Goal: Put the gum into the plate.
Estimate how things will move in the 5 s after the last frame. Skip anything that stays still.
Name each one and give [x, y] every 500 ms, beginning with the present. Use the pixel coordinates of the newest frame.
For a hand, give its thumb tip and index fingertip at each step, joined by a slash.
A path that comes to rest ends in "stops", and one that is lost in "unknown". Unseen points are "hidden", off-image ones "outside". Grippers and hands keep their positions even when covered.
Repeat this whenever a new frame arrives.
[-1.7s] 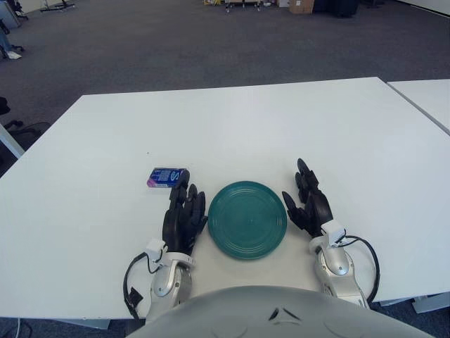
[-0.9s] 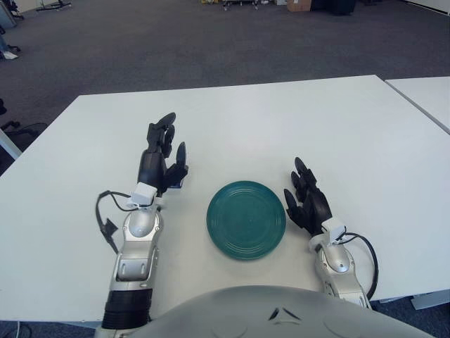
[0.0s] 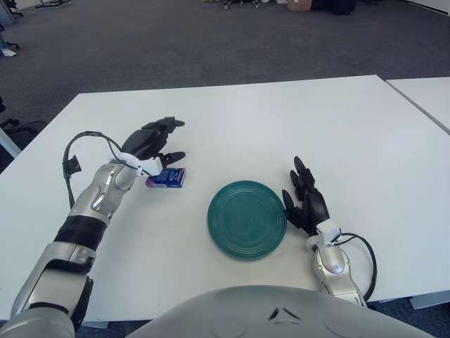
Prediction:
left robot hand: [184, 154]/[184, 123] [180, 170]/[183, 142] [177, 180]/[183, 154] [178, 181]/[185, 156] [179, 182]/[187, 157] [181, 182]/[188, 158] [182, 184]/[189, 159] [180, 190]/[189, 160] [177, 195]/[189, 160] [177, 191]/[189, 160] [178, 182]/[187, 158]
right robot hand: [283, 190]/[296, 157] [285, 191]/[297, 157] [287, 191]/[298, 157] [288, 190]/[298, 157] [289, 189]/[299, 156] [292, 185]/[300, 155] [292, 184]/[300, 154] [293, 184]/[299, 154] [294, 184]/[300, 154] stops

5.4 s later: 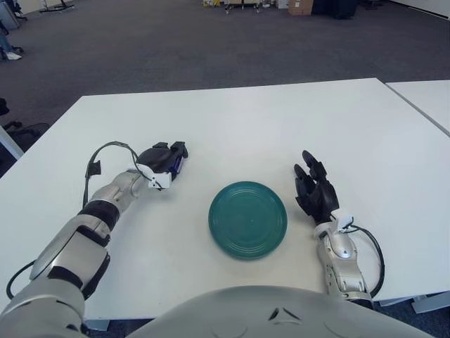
blue gum pack: [167, 166] [165, 167] [161, 170] [162, 158] [181, 160] [208, 177] [233, 192] [247, 202] [248, 210] [246, 215] [246, 218]
left robot hand: [174, 177]/[186, 156] [172, 178]/[184, 157] [167, 183]/[181, 161] [169, 173]/[184, 150] [187, 174]/[205, 152] [212, 190]/[234, 172] [234, 205]/[260, 191] [242, 215]/[271, 208] [243, 225]/[271, 218] [243, 230]/[269, 224] [242, 240]/[274, 217]
right robot hand: [297, 178]/[304, 151] [300, 175]/[304, 151] [304, 174]/[306, 150] [305, 173]/[307, 150] [304, 173]/[307, 150] [303, 173]/[305, 150] [301, 174]/[303, 150] [295, 176]/[298, 151] stops

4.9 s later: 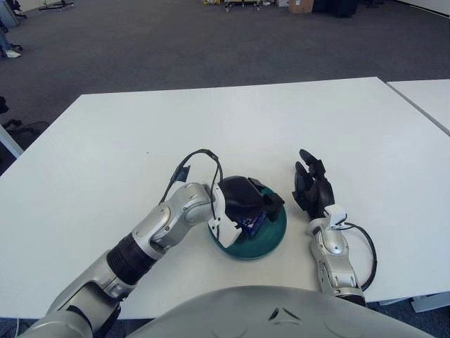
left robot hand: [241, 238]/[272, 220] [246, 244]/[280, 210] [233, 226]/[255, 193] [214, 200]/[218, 173] [197, 178]/[186, 157] [191, 179]/[185, 163] [190, 181]/[184, 166] [193, 185]/[184, 166] [200, 196]/[183, 165] [205, 195]/[183, 164] [205, 194]/[181, 163]
right robot hand: [297, 174]/[301, 150] [294, 176]/[298, 151] [295, 177]/[298, 152] [298, 177]/[298, 153] [300, 178]/[299, 154] [300, 180]/[298, 155] [300, 181]/[297, 156] [295, 185]/[299, 155] [288, 188]/[302, 155] [286, 190]/[304, 156] [284, 192]/[303, 156]

